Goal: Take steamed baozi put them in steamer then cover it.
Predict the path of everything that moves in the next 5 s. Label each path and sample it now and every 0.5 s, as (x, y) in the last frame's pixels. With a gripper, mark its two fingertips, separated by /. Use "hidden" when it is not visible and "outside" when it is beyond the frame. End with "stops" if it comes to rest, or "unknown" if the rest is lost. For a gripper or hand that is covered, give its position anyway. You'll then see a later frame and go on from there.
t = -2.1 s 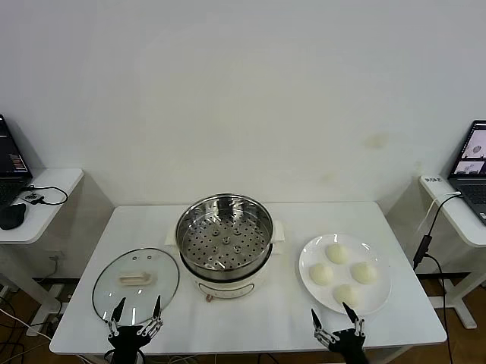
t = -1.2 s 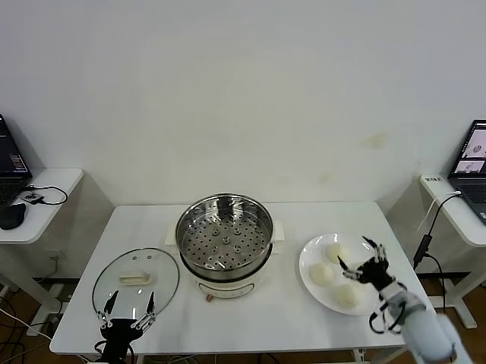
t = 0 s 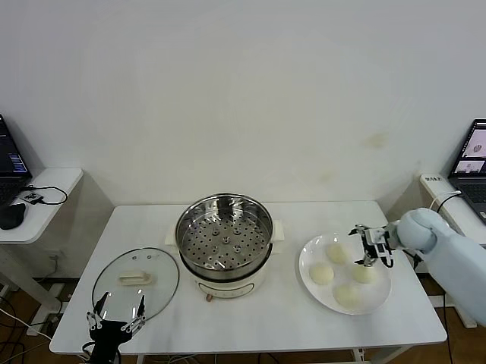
white baozi: (337, 253) (337, 253) (337, 253) (338, 253) (336, 234) (308, 199) (256, 185) (228, 204) (224, 214) stops
robot's left gripper: (107, 293)/(143, 297) (104, 291)/(139, 294) (105, 290)/(140, 294) (108, 289)/(143, 293) (108, 287)/(143, 291) (105, 286)/(139, 289) (95, 285)/(131, 285) (93, 287)/(128, 287) (92, 287)/(128, 287) (93, 285)/(129, 286) (92, 280)/(127, 281)
robot's right gripper: (346, 237)/(350, 263) (339, 243)/(344, 267) (339, 245)/(342, 264) (340, 245)/(342, 261) (334, 217)/(336, 234) (293, 175)/(296, 193) (237, 184)/(246, 201) (224, 202)/(236, 215) (218, 208)/(233, 220) (215, 199)/(236, 216) (258, 183)/(270, 210)

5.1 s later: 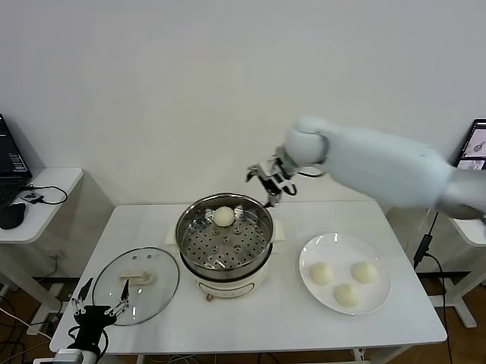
white baozi: (321, 274) (321, 274) (321, 274) (321, 274) (321, 273) (322, 263) (304, 235) (254, 198) (214, 216) (201, 229) (199, 233)
robot's left gripper: (92, 278)/(127, 280) (89, 276)/(125, 278) (81, 280)/(117, 281) (81, 281)/(117, 282) (82, 282)/(118, 283) (82, 281)/(118, 282) (82, 274)/(118, 276) (78, 273)/(114, 274) stops
robot's right gripper: (273, 187)/(283, 214) (321, 224)/(328, 252) (324, 249)/(331, 276) (320, 259)/(327, 285) (320, 264)/(325, 284) (323, 254)/(327, 273) (308, 203)/(311, 224) (239, 192)/(241, 214) (207, 213)/(209, 234) (200, 223)/(202, 244) (201, 218)/(202, 244)

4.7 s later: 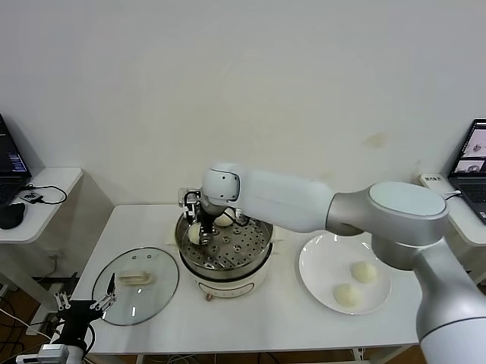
white baozi: (346, 295) (346, 295) (346, 295) (346, 295) (346, 295) (346, 295) (347, 288) (347, 280) (346, 268) (306, 224) (263, 208)
robot's right gripper: (201, 222)/(202, 243) (205, 214)/(206, 240) (250, 195)/(258, 223) (321, 221)/(331, 250) (345, 258)/(356, 287) (348, 278)/(359, 307) (346, 285)/(354, 309) (349, 286)/(355, 305) (342, 250)/(347, 268) (307, 193)/(311, 212) (248, 201)/(255, 219)

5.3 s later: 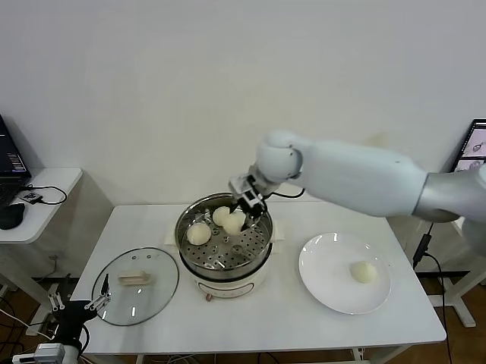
white baozi: (235, 222) (226, 240) (221, 252) stops
white baozi: (364, 272) (364, 272) (364, 272) (364, 272) (364, 272) (364, 272) (364, 272) (364, 272) (364, 271) (363, 269) (353, 258)
robot's right gripper: (228, 220)/(239, 237) (217, 242)/(233, 254) (213, 247)/(232, 259) (216, 226)/(241, 246) (282, 209)/(298, 236) (348, 236)/(357, 263) (371, 257)/(379, 285) (369, 261)/(377, 286) (365, 262)/(371, 284) (364, 265)/(368, 281) (361, 249)/(365, 264)

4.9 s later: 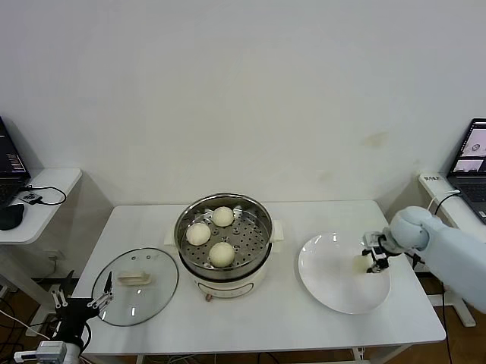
white baozi: (363, 262) (315, 238) (266, 214) (241, 216) (240, 228) stops
robot's left gripper: (73, 271)/(110, 273) (76, 269)/(113, 270) (72, 269)/(110, 270) (70, 269)/(108, 270) (70, 269)/(108, 270) (69, 269)/(107, 270) (68, 268)/(106, 268) (71, 268)/(108, 268) (64, 267)/(97, 278) (91, 269)/(103, 288) (112, 266)/(119, 285)
robot's right gripper: (363, 256)/(367, 271) (331, 206)/(334, 222) (265, 188)/(268, 205) (241, 214)/(244, 230) (245, 221)/(246, 237) (247, 214)/(249, 238) (254, 197)/(251, 225) (271, 186)/(254, 211) (332, 209)/(304, 220) (393, 239)/(361, 240) (412, 257)/(378, 255)

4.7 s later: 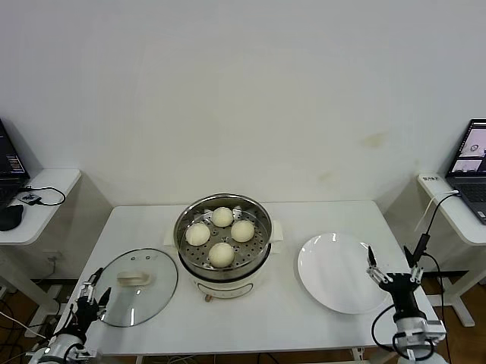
glass lid with cream handle: (134, 287) (134, 287) (136, 286) (136, 284) (135, 282) (127, 278) (112, 263) (94, 243) (134, 235) (175, 226) (199, 221)
robot's left gripper: (100, 268)/(109, 287) (117, 262)/(124, 282) (121, 255)/(129, 274) (125, 250)/(132, 267) (131, 259)/(133, 264) (127, 257)/(128, 258) (93, 244)/(94, 245) (86, 218)/(87, 219) (138, 204)/(139, 206) (177, 195)/(177, 197) (206, 196)/(207, 198)
robot's right gripper: (404, 248)/(371, 247) (413, 262)/(379, 259) (413, 269)/(379, 265) (411, 272)/(377, 269) (409, 273)/(376, 270) (407, 272)/(373, 269) (402, 269)/(369, 267) (396, 267)/(363, 267) (394, 269)/(360, 270) (383, 274)/(350, 277) (378, 279)/(346, 283)

